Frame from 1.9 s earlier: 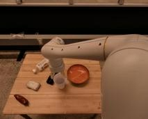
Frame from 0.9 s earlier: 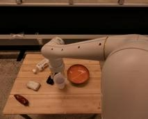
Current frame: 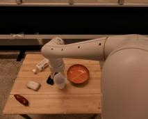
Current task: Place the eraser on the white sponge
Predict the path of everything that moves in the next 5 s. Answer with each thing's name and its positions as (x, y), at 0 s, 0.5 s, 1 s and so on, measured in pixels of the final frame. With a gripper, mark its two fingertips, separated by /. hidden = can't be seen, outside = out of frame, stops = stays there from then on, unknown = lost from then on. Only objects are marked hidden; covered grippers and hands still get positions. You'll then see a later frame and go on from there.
black eraser: (52, 78) (52, 78) (52, 78) (52, 78) (52, 78) (52, 78) (52, 78) (52, 78) (51, 78) (47, 79) (43, 81)
robot's right gripper: (52, 78)/(66, 77) (48, 73)/(62, 71) (43, 71)/(56, 69) (45, 74)/(58, 72) (44, 79)/(57, 76) (44, 79)/(56, 76) (46, 78)/(57, 77) (47, 78)/(58, 77) (50, 78)/(55, 78) (49, 76)/(50, 76) (43, 80)/(44, 79)

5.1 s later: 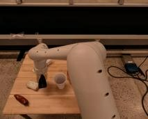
black eraser: (43, 81) (40, 82) (40, 82) (40, 82) (40, 82) (40, 82) (37, 83) (34, 83) stops
robot's right gripper: (41, 81)/(42, 80) (39, 82)/(40, 81) (39, 82)/(40, 81) (39, 82)/(40, 81) (39, 82)/(40, 81) (39, 82)/(40, 81) (36, 82)/(37, 82) (31, 83)/(33, 82) (26, 87)/(35, 80) (23, 88)/(37, 78) (24, 87)/(38, 78)

